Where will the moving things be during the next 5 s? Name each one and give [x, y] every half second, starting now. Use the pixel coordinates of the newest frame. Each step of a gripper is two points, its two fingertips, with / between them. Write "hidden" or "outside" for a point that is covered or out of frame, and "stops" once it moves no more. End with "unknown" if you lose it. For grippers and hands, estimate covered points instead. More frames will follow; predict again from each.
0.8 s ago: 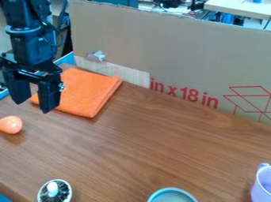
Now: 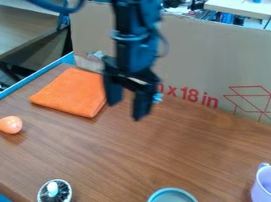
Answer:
lavender plastic cup: [269, 189] [269, 189] [269, 189] [269, 189] [269, 189] [266, 185] [238, 156] [170, 120] [111, 127] [95, 138] [79, 148]
black robot gripper: [113, 105]/[138, 120] [172, 127]/[202, 147] [231, 149]/[266, 174] [234, 163]/[268, 186] [235, 177]/[268, 197] [238, 176]/[259, 189] [216, 148]/[225, 153] [151, 114]/[160, 118] [94, 121]/[103, 125] [79, 132]/[86, 136] [63, 142]/[70, 147]

